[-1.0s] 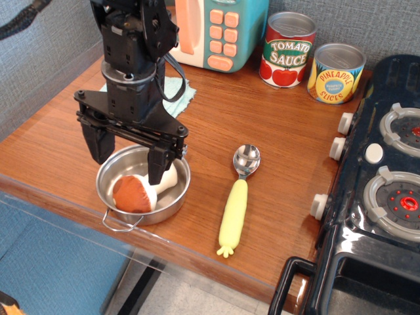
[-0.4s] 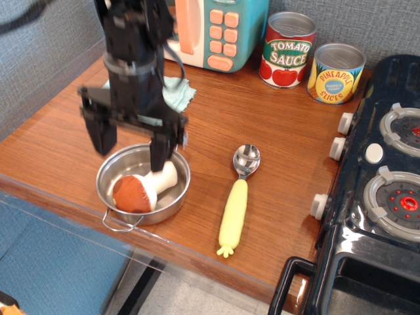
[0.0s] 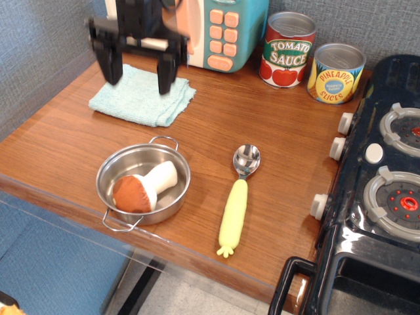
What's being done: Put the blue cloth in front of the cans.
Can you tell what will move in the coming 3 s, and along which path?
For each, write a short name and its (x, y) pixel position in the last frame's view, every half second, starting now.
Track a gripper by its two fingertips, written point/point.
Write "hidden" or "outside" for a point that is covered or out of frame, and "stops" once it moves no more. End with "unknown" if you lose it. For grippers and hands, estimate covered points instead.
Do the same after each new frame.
light blue cloth: (142, 97) (142, 97) (142, 97) (178, 104) (238, 115) (279, 127) (281, 123)
black robot gripper: (113, 84)/(164, 94) (109, 86)/(154, 94) (105, 89)/(144, 95) (143, 103)/(183, 107) (201, 113)/(243, 117) (242, 118)/(287, 122) (251, 79)/(300, 85)

